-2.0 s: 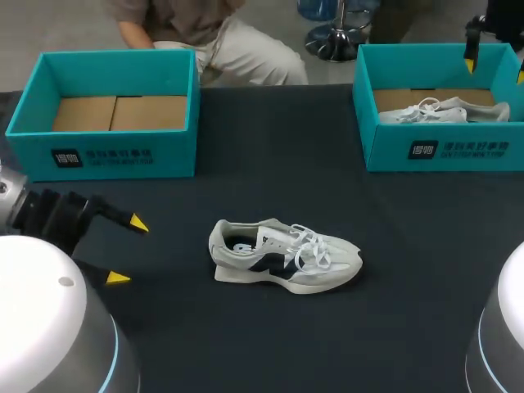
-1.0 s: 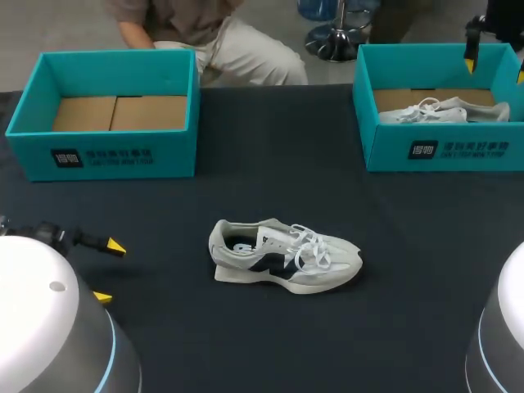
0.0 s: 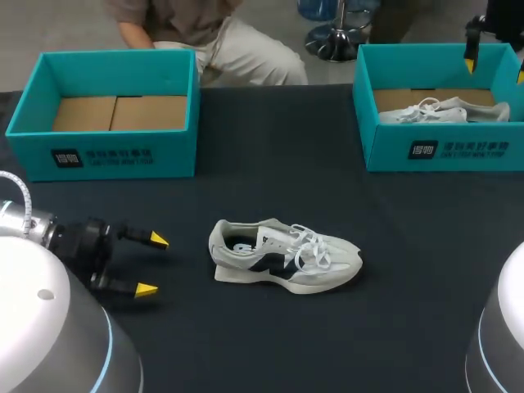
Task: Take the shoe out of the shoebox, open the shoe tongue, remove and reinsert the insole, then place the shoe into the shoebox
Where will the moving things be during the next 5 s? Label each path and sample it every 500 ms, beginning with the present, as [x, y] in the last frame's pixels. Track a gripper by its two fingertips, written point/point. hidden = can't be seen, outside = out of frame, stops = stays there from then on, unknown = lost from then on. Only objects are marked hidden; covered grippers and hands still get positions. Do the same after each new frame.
white and black sneaker: [285, 257] [285, 257] [285, 257] [285, 257] [287, 257] [289, 256] [292, 256] [296, 257] stops
robot's left gripper: [164, 250]/[154, 289] [187, 244]/[179, 281] [204, 239]/[197, 276] [213, 239]/[206, 274] [218, 240]/[211, 273] [226, 242]/[217, 276] [227, 247]/[219, 280] [230, 251]/[222, 286] [230, 250]/[223, 286] [232, 246]/[227, 281] [236, 248]/[232, 282]

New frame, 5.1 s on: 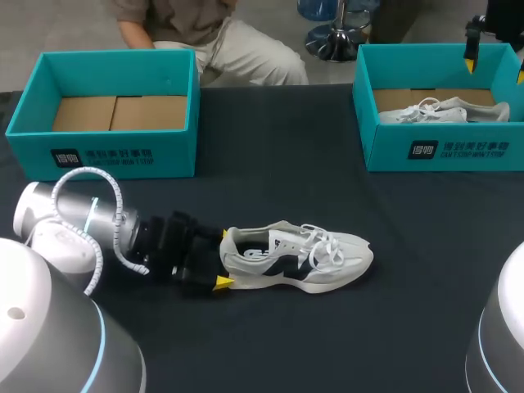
robot's right gripper: [474, 72]/[516, 81] [474, 72]/[516, 81] [474, 72]/[516, 81] [474, 72]/[516, 81] [446, 87]/[490, 95] [397, 134]/[443, 142] [393, 137]/[439, 145] [367, 151]/[415, 156] [311, 191]/[361, 191] [269, 209]/[316, 207] [266, 208]/[313, 205]

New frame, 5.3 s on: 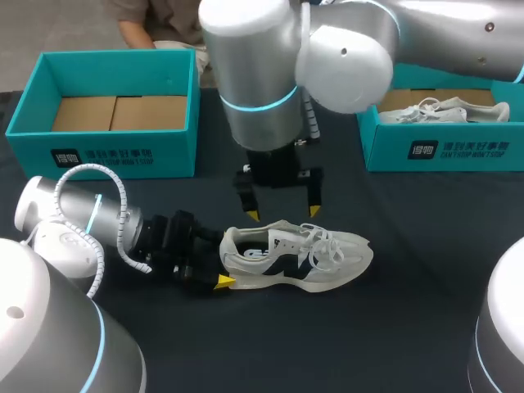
robot's right gripper: [260, 218]/[308, 214] [254, 247]/[300, 240] [255, 247]/[299, 240] [264, 250]/[306, 243] [291, 241]/[302, 239] [317, 231]/[319, 231] [311, 229]/[326, 228] [322, 230]/[323, 229] [346, 238]/[347, 238] [343, 237]/[354, 238] [300, 228]/[347, 221]

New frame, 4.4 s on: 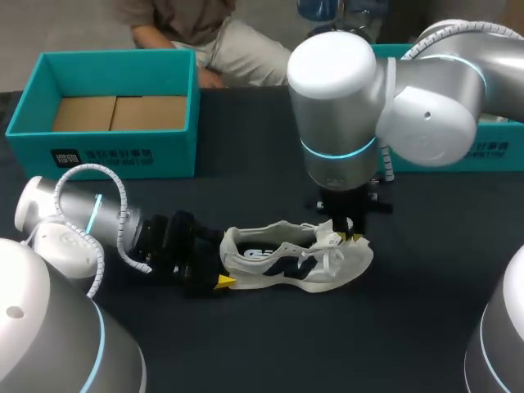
robot's right gripper: [349, 238]/[353, 238] [310, 232]/[350, 228] [267, 232]/[311, 208] [261, 240]/[287, 201] [272, 245]/[276, 205] [279, 238]/[280, 208] [272, 232]/[272, 230] [276, 235]/[276, 235] [275, 238]/[275, 238] [278, 244]/[278, 244] [277, 253]/[279, 242]

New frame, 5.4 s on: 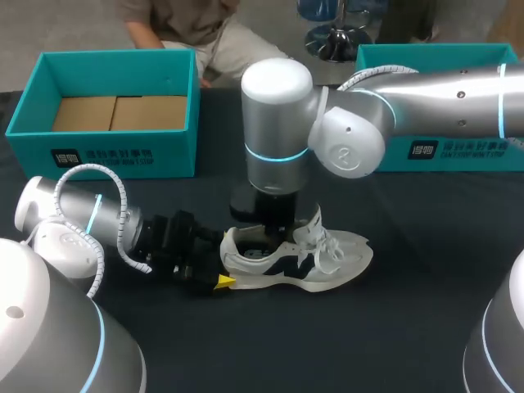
robot's right gripper: [277, 260]/[278, 249] [273, 262]/[273, 261] [272, 265]/[272, 265] [271, 252]/[271, 252] [276, 246]/[276, 246] [274, 248]/[275, 246] [273, 256]/[276, 243] [270, 269]/[273, 257] [271, 267]/[271, 265] stops

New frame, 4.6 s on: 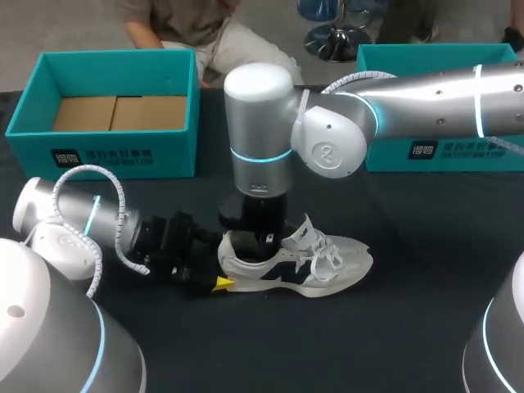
black insole with white logo: [294, 263] [294, 259] [294, 255] [293, 251] [290, 249] stops
robot's right gripper: [269, 268]/[269, 267] [270, 262]/[270, 260] [277, 246]/[277, 244] [282, 232]/[282, 231] [273, 236]/[274, 233] [268, 228]/[269, 226] [273, 225]/[276, 211] [278, 226]/[283, 198] [267, 229]/[270, 204] [261, 238]/[262, 215] [259, 245]/[259, 223]

